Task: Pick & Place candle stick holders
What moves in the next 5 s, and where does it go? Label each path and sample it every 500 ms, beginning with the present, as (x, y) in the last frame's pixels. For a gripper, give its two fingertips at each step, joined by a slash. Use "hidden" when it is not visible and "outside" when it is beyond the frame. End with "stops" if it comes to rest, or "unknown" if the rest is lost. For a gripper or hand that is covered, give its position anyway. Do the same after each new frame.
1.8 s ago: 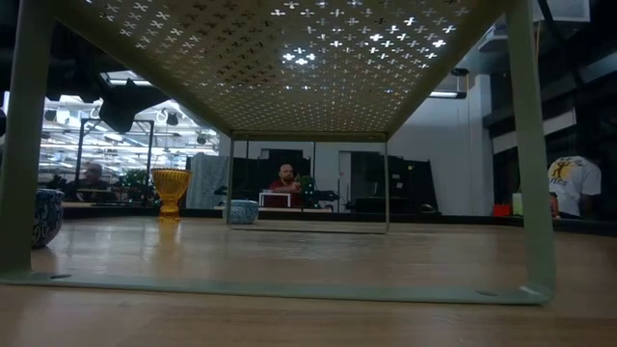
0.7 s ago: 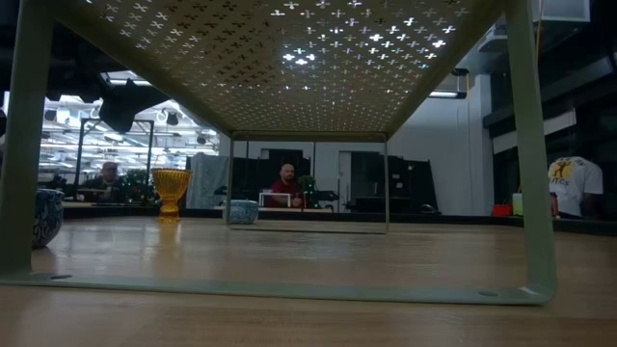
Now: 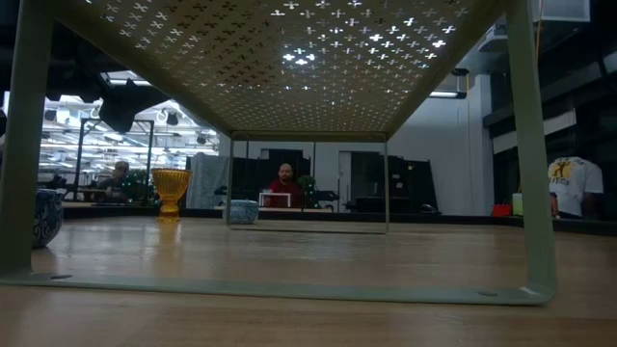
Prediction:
left gripper: (177, 94)/(170, 94) (177, 94)/(170, 94) (177, 94)/(170, 94) (175, 84)/(168, 84) (175, 79)/(167, 79) (177, 108)/(169, 108) (173, 151)/(167, 150) (174, 181)/(169, 180) outside outside outside

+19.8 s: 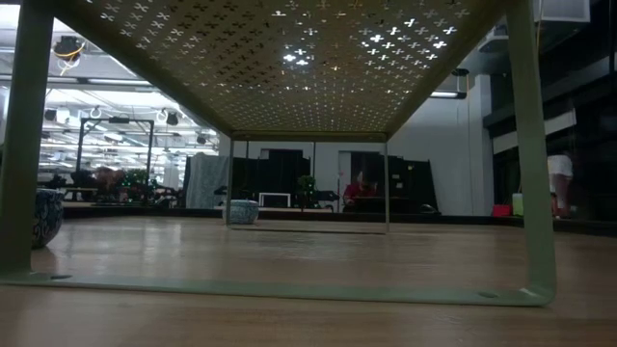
left gripper: outside outside outside outside outside outside outside (228, 160)/(242, 159) (226, 177)/(244, 177) (225, 202)/(245, 201) (237, 213)/(248, 209)

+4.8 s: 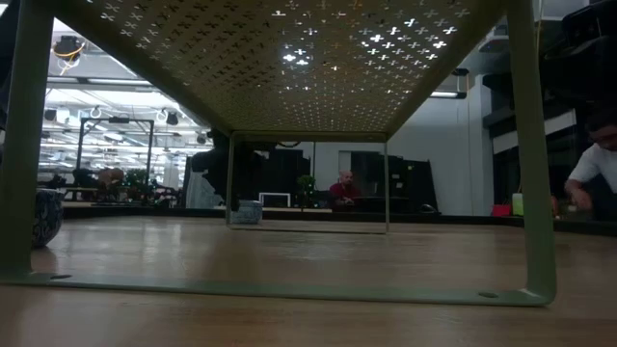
blue and white ceramic candle holder: (245, 212) (249, 212) (246, 200) hidden hidden hidden hidden hidden hidden hidden hidden

